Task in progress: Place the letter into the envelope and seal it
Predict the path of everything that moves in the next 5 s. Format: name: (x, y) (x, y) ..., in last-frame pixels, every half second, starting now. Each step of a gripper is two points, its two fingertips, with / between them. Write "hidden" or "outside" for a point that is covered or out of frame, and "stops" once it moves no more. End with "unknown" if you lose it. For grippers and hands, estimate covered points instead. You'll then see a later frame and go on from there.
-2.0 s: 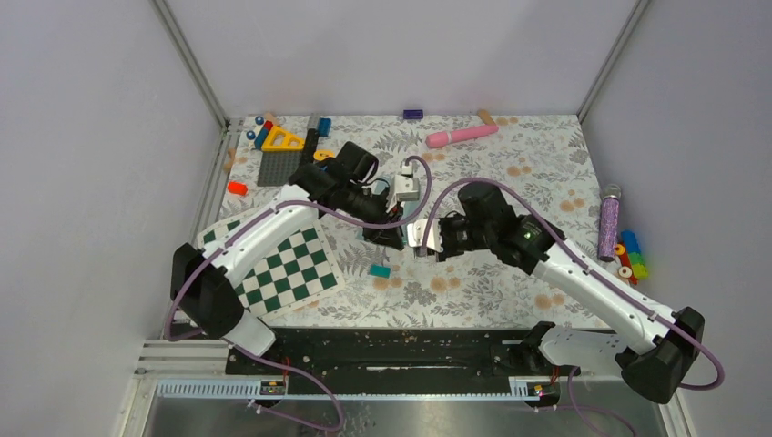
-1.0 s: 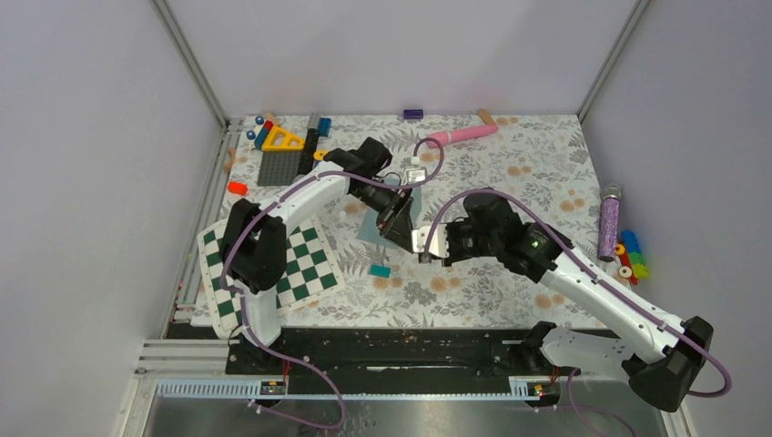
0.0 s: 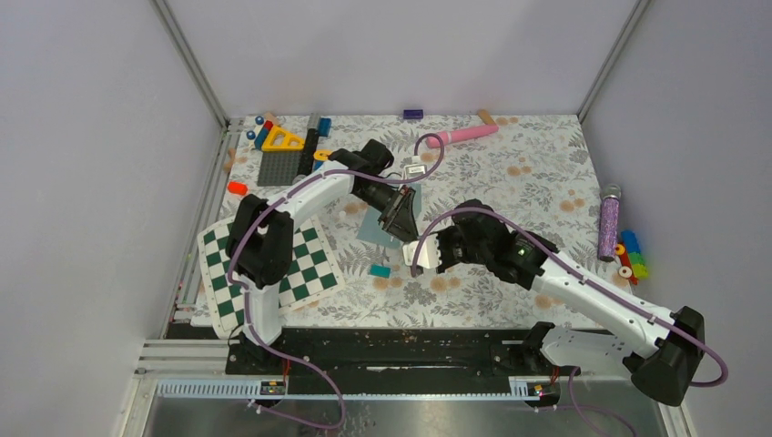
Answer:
green and white glue stick: (414, 241) (414, 240) (415, 235) (418, 240) (420, 244) (423, 241) (422, 240) (414, 235) (407, 232) (421, 227) (419, 229)
robot's right gripper: (432, 239)/(431, 236) (431, 240)/(431, 237) (427, 238)/(429, 225) (438, 253)/(441, 223) (440, 242)/(438, 213) (435, 238)/(431, 223) (435, 232)/(433, 225) (434, 237)/(432, 230) (432, 262)/(427, 238) (447, 247)/(441, 221) (440, 226)/(436, 212)

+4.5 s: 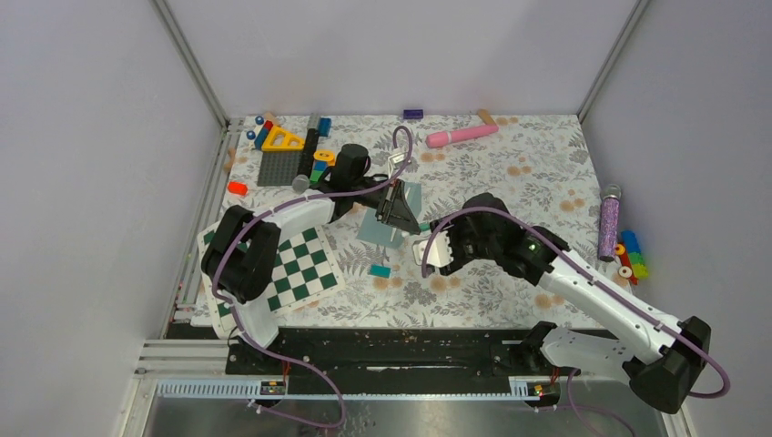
green and white glue stick: (422, 227) (419, 229) (415, 228) (408, 229) (403, 229) hidden (417, 237) (415, 232) stops
robot's right gripper: (446, 245)/(441, 220) (439, 226)/(436, 212) (437, 226)/(434, 216) (437, 228)/(434, 221) (433, 240)/(432, 232) (432, 250)/(430, 231) (423, 246)/(425, 226) (415, 226)/(417, 217) (416, 232)/(417, 221) stops

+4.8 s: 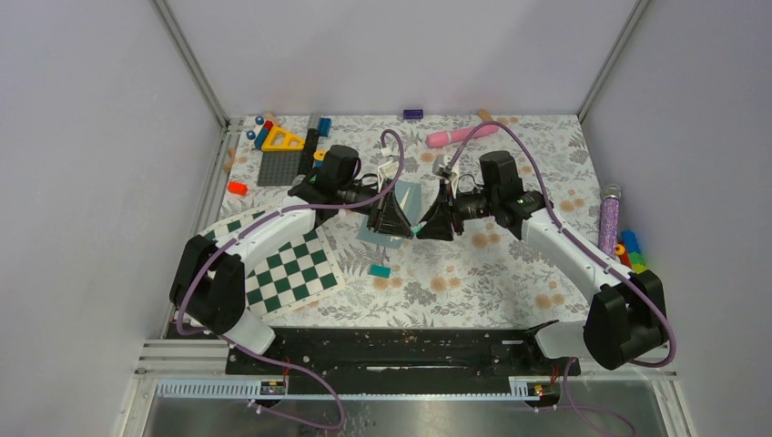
green and white glue stick: (415, 228) (415, 228) (415, 228) (416, 227) (420, 207) (413, 192) (405, 185) (402, 186) (403, 192) (400, 196) (398, 200)
robot's left gripper: (414, 232)/(414, 234) (414, 232)/(414, 234) (414, 232)/(414, 235) (413, 229)/(414, 238) (372, 193)/(386, 202) (374, 212)/(380, 212) (375, 217)/(375, 217) (371, 225)/(371, 225) stops
robot's right gripper: (417, 235)/(418, 225) (416, 229)/(417, 221) (416, 233)/(417, 224) (417, 232)/(417, 228) (426, 204)/(428, 200) (417, 189)/(420, 187) (403, 191)/(406, 189) (406, 194)/(410, 191) (403, 196)/(407, 193) (401, 198)/(405, 196) (397, 202)/(401, 199)

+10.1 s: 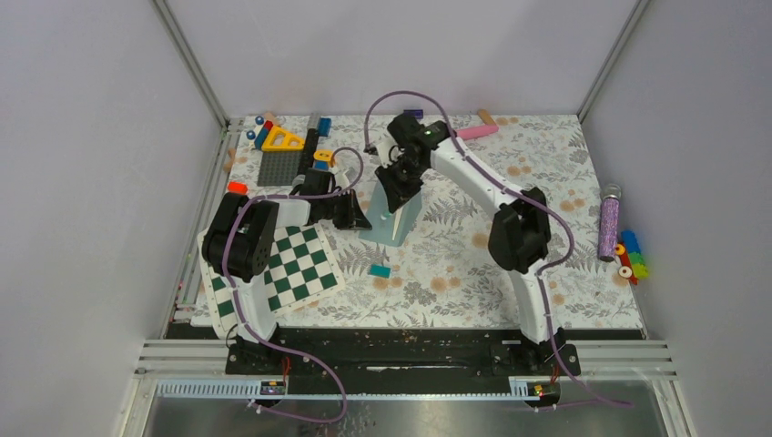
green and white glue stick: (390, 211) (399, 210) (395, 215) (393, 216) (392, 216) (383, 199) (354, 189) (350, 193) stops
robot's left gripper: (372, 227)/(372, 227) (361, 207)/(377, 204) (392, 198)/(393, 203) (404, 215)/(402, 215) (403, 214)/(402, 215) (390, 206)/(389, 206) (359, 194)/(362, 194) (350, 196)/(354, 195) (344, 196)/(358, 197) (335, 195)/(363, 197) (364, 200)/(383, 205)
robot's right gripper: (393, 210)/(396, 208) (408, 206)/(411, 206) (402, 212)/(405, 212) (400, 212)/(403, 212) (399, 209)/(401, 210) (414, 186)/(431, 187) (430, 182)/(450, 181) (430, 186)/(451, 185) (429, 186)/(450, 186) (439, 195)/(462, 190) (437, 221)/(442, 219)

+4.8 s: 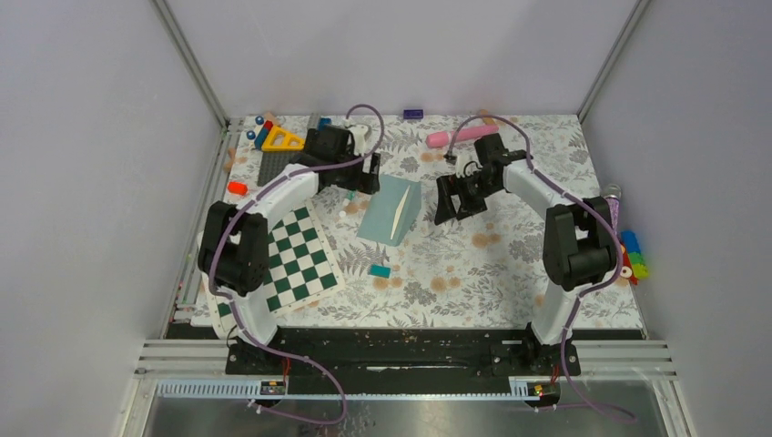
robot's left gripper: (352, 182)/(378, 188) (368, 212)/(374, 214) (370, 212)/(376, 213) (370, 212)/(376, 213) (370, 212)/(376, 213) (370, 212)/(375, 213) (371, 212)/(375, 213) (371, 212)/(375, 213) (372, 213)/(377, 214) (376, 217)/(380, 217) (378, 220)/(382, 220)
robot's right gripper: (435, 222)/(456, 218) (428, 217)/(428, 217) (413, 207)/(413, 207) (426, 207)/(426, 207) (432, 211)/(432, 211) (409, 202)/(412, 202) (404, 205)/(407, 205) (396, 209)/(400, 208) (395, 212)/(395, 212) (399, 215)/(399, 215) (401, 218)/(401, 218)

